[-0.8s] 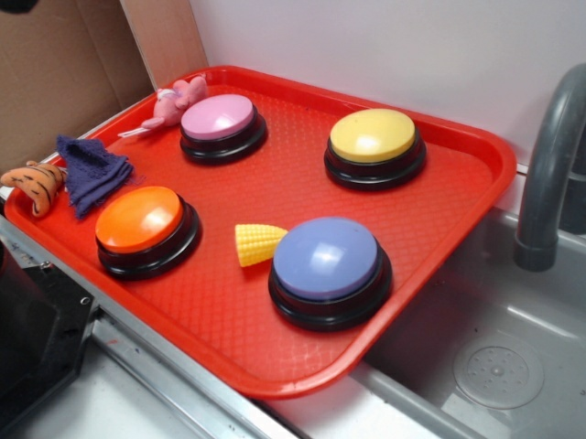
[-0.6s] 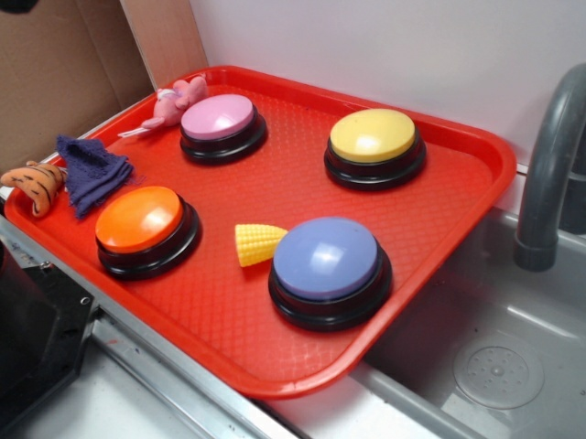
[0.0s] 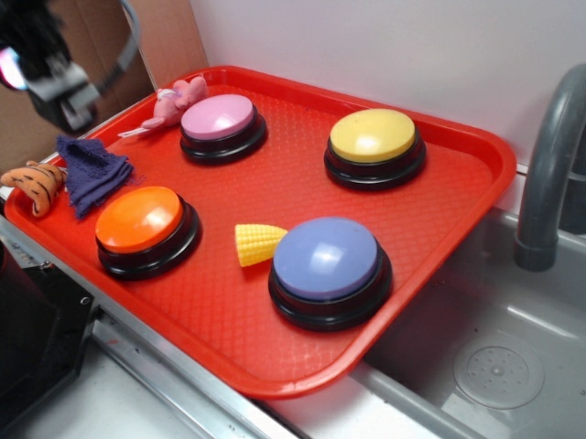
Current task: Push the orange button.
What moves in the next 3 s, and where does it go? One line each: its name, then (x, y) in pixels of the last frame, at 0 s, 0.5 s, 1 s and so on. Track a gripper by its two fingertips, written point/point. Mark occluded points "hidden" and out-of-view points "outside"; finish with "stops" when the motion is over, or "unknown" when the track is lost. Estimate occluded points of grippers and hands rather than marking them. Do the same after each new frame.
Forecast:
robot's right gripper: (30, 88)/(78, 120) (117, 170)/(156, 207) (130, 193)/(167, 228) (109, 126)/(146, 164) (84, 92)/(121, 122) (49, 61)/(92, 90) (37, 35)/(84, 62)

